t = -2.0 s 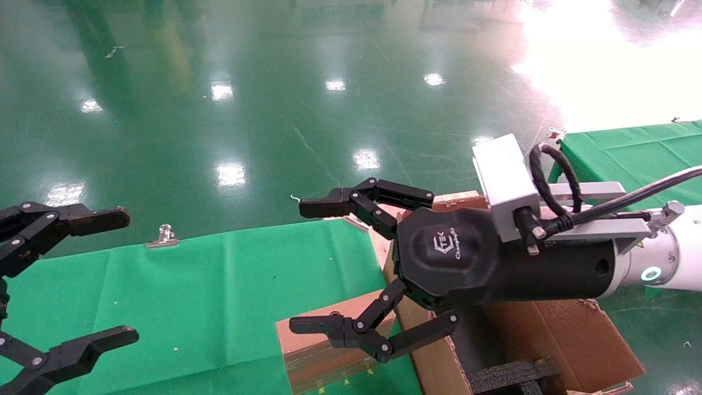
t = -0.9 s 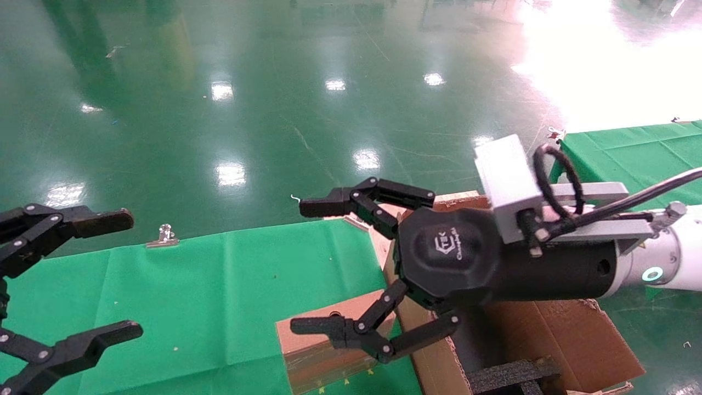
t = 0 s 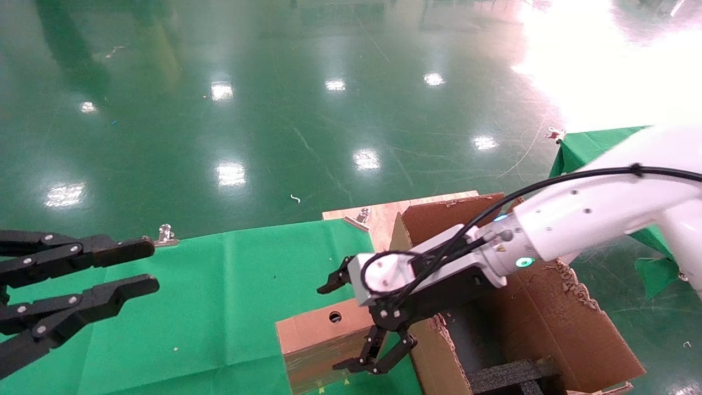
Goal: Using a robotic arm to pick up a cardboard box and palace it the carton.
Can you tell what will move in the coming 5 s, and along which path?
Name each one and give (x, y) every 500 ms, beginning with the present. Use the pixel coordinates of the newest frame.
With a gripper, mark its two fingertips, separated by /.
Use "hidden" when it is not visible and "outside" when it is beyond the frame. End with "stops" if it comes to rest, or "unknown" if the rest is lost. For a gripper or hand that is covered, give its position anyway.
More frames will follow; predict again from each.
small cardboard box: (336, 345) (336, 345) (335, 345) (335, 345) (335, 337) (340, 276) (353, 188) (405, 171) (498, 192) (550, 221) (567, 236)
robot's left gripper: (69, 306)/(65, 259) (73, 286)/(72, 274) (73, 284)/(72, 276) (71, 298)/(68, 264) (61, 325)/(55, 246) (48, 344)/(42, 237) stops
robot's right gripper: (334, 358)/(321, 297) (351, 352)/(331, 301) (355, 348)/(332, 300) (352, 346)/(332, 304) (345, 340)/(334, 314) (343, 280)/(337, 262) (357, 177)/(353, 158) (404, 158)/(401, 140) (499, 175)/(498, 158) (557, 201)/(562, 187) (576, 218)/(586, 209)

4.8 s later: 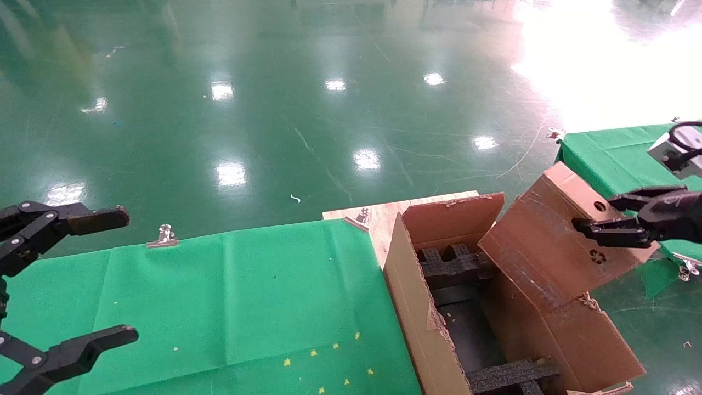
small cardboard box: (567, 237) (566, 234) (568, 242) (571, 263) (566, 270) (561, 278) (555, 284) (547, 289) (539, 294) (532, 304) (532, 306)
robot's right gripper: (572, 214)/(581, 204) (577, 218)/(587, 210) (575, 227)/(585, 220) (574, 242)/(587, 237) (556, 258)/(567, 254) (557, 263)/(568, 258) (561, 263)/(573, 259) (552, 268)/(563, 264) (543, 274)/(554, 269) (536, 284)/(546, 280) (536, 290)/(545, 286)

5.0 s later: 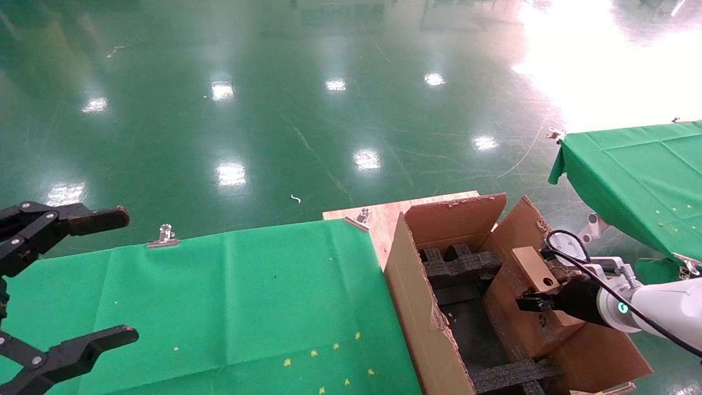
small cardboard box: (532, 306) (528, 312) (525, 317) (523, 318) (506, 319) stops
robot's right gripper: (536, 290)/(545, 286) (531, 301)/(539, 298) (526, 310)/(535, 307) (525, 311)/(535, 307) (520, 295)/(539, 288) (480, 228)/(511, 217) (441, 168)/(477, 158) (438, 178)/(474, 167) (410, 214)/(442, 200) (358, 252)/(384, 226) (305, 287)/(320, 231)

